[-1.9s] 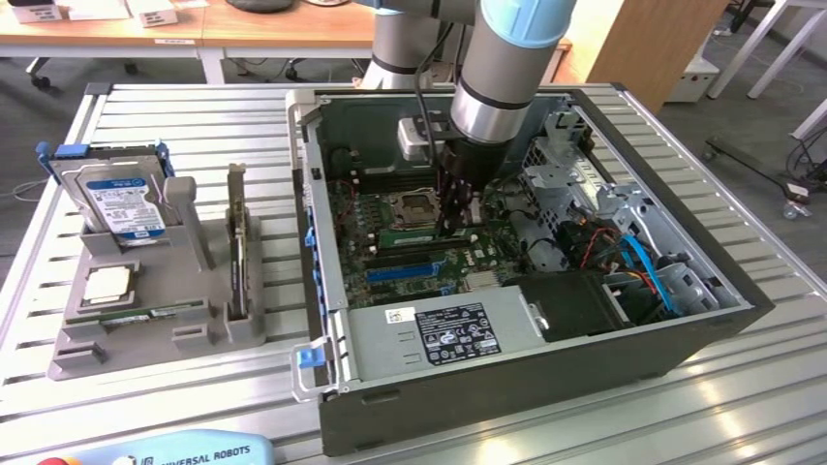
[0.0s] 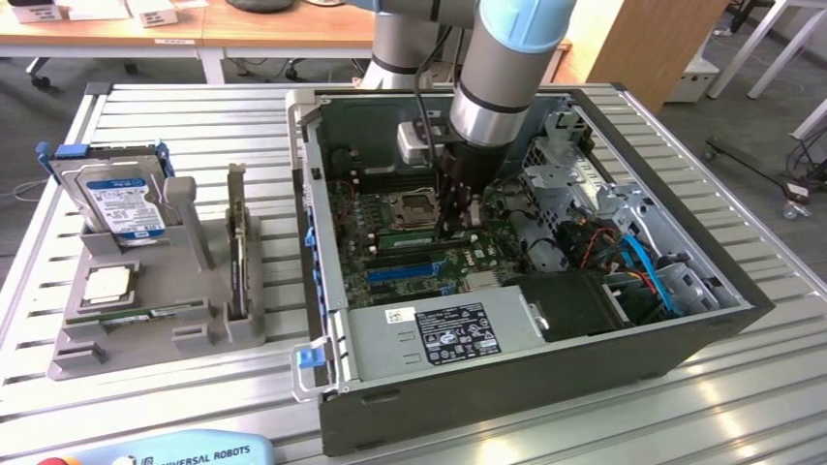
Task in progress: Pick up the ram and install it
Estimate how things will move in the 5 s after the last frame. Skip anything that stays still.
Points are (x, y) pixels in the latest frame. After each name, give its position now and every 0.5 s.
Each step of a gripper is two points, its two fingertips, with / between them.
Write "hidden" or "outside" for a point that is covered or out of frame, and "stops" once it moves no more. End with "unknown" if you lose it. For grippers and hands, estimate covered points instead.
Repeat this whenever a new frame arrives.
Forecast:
gripper: (443, 234)/(443, 234) (443, 234)/(443, 235) (443, 234)/(443, 235) (441, 229)/(445, 240) (440, 227)/(446, 242) (440, 227)/(446, 242) (441, 224)/(447, 240) (442, 221)/(448, 236) (443, 218)/(449, 233) stops

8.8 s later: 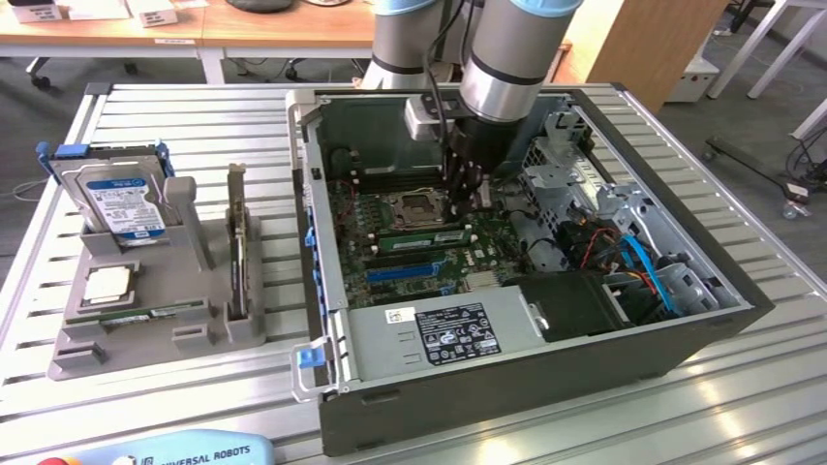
gripper: (450, 219)/(450, 219) (459, 218)/(459, 218) (468, 218)/(468, 218) (474, 217)/(474, 217) (474, 217)/(474, 218) (473, 219)/(473, 220) stops

